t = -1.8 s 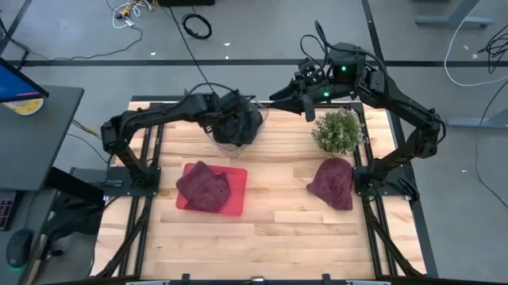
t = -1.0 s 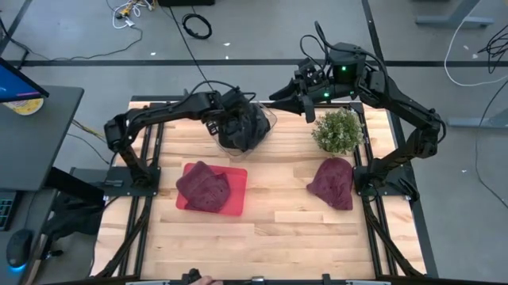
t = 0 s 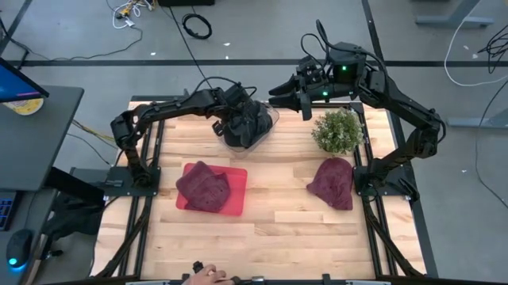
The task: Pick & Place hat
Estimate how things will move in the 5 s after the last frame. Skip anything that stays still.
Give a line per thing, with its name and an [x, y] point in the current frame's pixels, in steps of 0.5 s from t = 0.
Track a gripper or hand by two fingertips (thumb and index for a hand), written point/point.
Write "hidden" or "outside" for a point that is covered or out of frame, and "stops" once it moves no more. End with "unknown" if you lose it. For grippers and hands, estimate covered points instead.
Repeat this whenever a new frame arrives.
maroon cloth: [332, 184] [332, 184] [332, 184] [332, 184] [332, 184] [332, 185] [331, 186] [324, 190] [305, 182] [287, 155] [286, 144]
human hand: [234, 282]/[223, 272] [231, 279]/[213, 276] outside outside outside outside outside outside outside outside outside
robot's left gripper: [243, 123]/[242, 124] [244, 116]/[240, 121] [236, 110]/[230, 119] [219, 98]/[221, 109] [229, 103]/[232, 114] [229, 103]/[232, 114] [229, 103]/[232, 114] [229, 103]/[232, 114] [229, 103]/[232, 114] [240, 107]/[242, 119] [243, 105]/[238, 115]
robot's right gripper: [269, 101]/[270, 94] [269, 99]/[270, 92] [271, 100]/[272, 93] [308, 123]/[312, 117] [328, 177]/[335, 167] [331, 197]/[344, 186] [328, 200]/[341, 194] [333, 197]/[334, 196] [308, 192]/[308, 192] [294, 161]/[293, 161] [298, 150]/[297, 149]

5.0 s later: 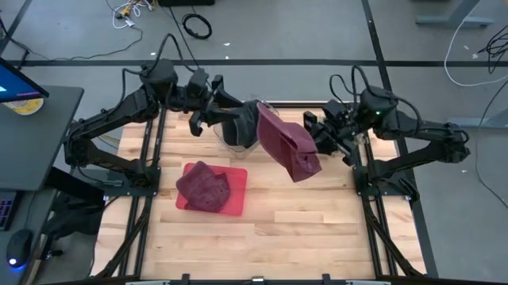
maroon cloth: [287, 144] [271, 146] [267, 146] [267, 146] [257, 138] [238, 148] [226, 165] [216, 180] [219, 184] [222, 188] [228, 186]
robot's left gripper: [243, 106]/[239, 116] [242, 106]/[237, 116] [247, 119]/[242, 130] [245, 125]/[245, 125] [233, 118]/[232, 118] [210, 134]/[210, 135] [212, 150]/[212, 150] [203, 168]/[202, 168] [213, 175]/[213, 175] [224, 179]/[224, 179] [231, 177]/[231, 177]
robot's right gripper: [298, 150]/[298, 150] [282, 152]/[281, 151] [278, 150]/[277, 150] [278, 149]/[275, 148] [295, 146]/[278, 141] [288, 131]/[281, 126] [284, 129]/[280, 125] [279, 121]/[279, 119] [277, 121]/[278, 118] [277, 122]/[277, 118] [279, 125]/[278, 121]

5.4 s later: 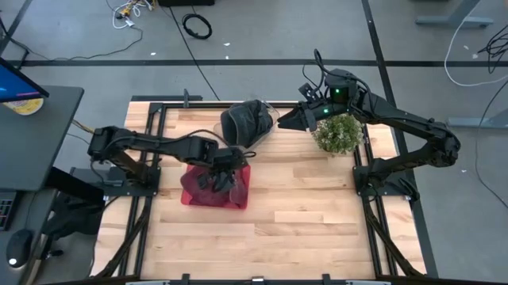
maroon cloth: [229, 185] [230, 173] [230, 169] stops
maroon cloth: [206, 184] [208, 172] [208, 168] stops
red tray: [216, 184] [218, 173] stops
robot's left gripper: [233, 178]/[233, 178] [227, 169]/[227, 169] [222, 169]/[221, 171] [226, 158]/[222, 165] [212, 148]/[206, 159] [218, 134]/[221, 146] [226, 146]/[226, 146] [235, 147]/[235, 147] [201, 133]/[201, 133] [182, 132]/[182, 132] [178, 135]/[178, 135]
robot's right gripper: [279, 126]/[278, 121] [278, 125]/[278, 120] [277, 123]/[278, 120] [277, 124]/[278, 120] [278, 126]/[278, 122] [286, 143]/[289, 139] [294, 154]/[294, 154] [300, 153]/[300, 153] [299, 151]/[299, 150] [301, 150]/[301, 150] [303, 152]/[304, 151]

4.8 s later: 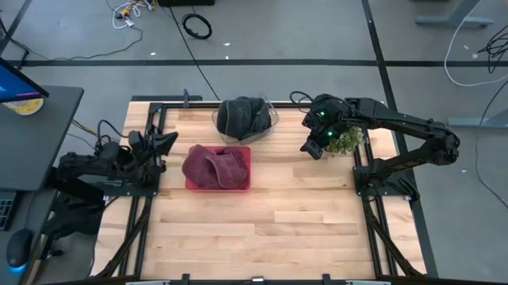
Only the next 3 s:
human hand: outside outside [24, 259]/[32, 240] [32, 250]/[36, 239] stops
robot's left gripper: [178, 134]/[178, 134] [183, 142]/[183, 142] [184, 146]/[184, 146] [186, 149]/[186, 150] [197, 162]/[197, 162] [197, 169]/[197, 169] [199, 173]/[199, 173]
robot's right gripper: [301, 151]/[302, 150] [305, 153]/[305, 152] [305, 151]/[305, 150] [304, 151]/[305, 150] [305, 153]/[305, 153] [306, 156]/[306, 156] [316, 164]/[316, 164]

